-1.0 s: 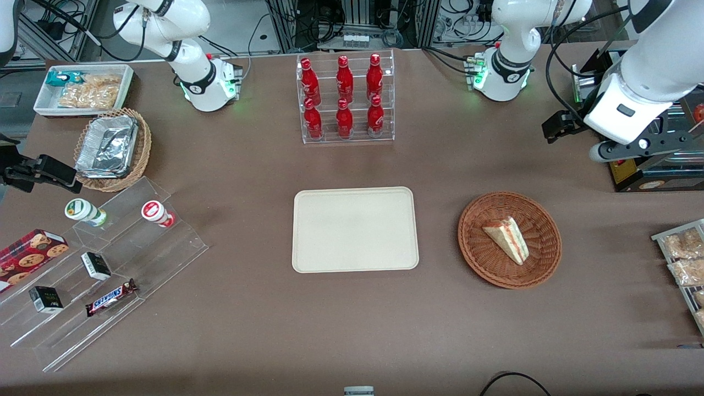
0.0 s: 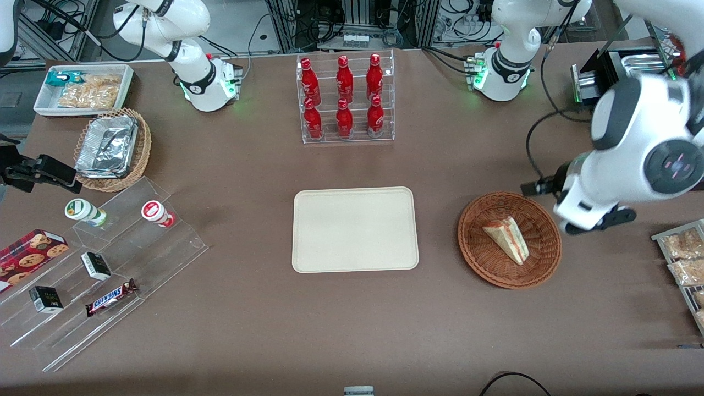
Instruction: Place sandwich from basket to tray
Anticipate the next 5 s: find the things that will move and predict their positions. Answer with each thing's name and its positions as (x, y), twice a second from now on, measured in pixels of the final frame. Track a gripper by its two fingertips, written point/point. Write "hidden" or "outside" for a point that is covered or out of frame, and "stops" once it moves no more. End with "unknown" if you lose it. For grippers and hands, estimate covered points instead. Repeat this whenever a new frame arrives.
wrapped triangular sandwich: (507, 239) (507, 239) (507, 239) (507, 239) (506, 240) (486, 238) (429, 232) (374, 232) (354, 230) stops
gripper: (528, 190)/(566, 180) (505, 226)/(533, 208) (495, 236)/(519, 217) (492, 241)/(515, 222) (497, 236)/(506, 228) (491, 232)/(496, 229) (421, 208)/(427, 207) (366, 210)/(371, 210) (349, 212)/(356, 212) (343, 217)/(367, 215) (367, 216)/(401, 209)

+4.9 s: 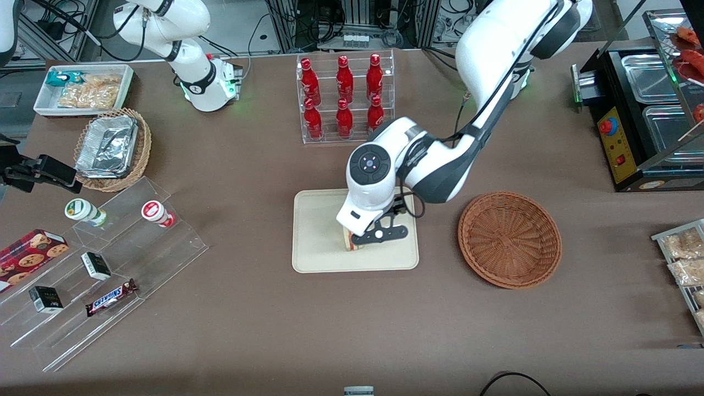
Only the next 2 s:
gripper: (359, 221)/(391, 216) (439, 211)/(478, 200) (519, 191)/(561, 177) (543, 161)/(588, 151) (543, 141)/(589, 133)

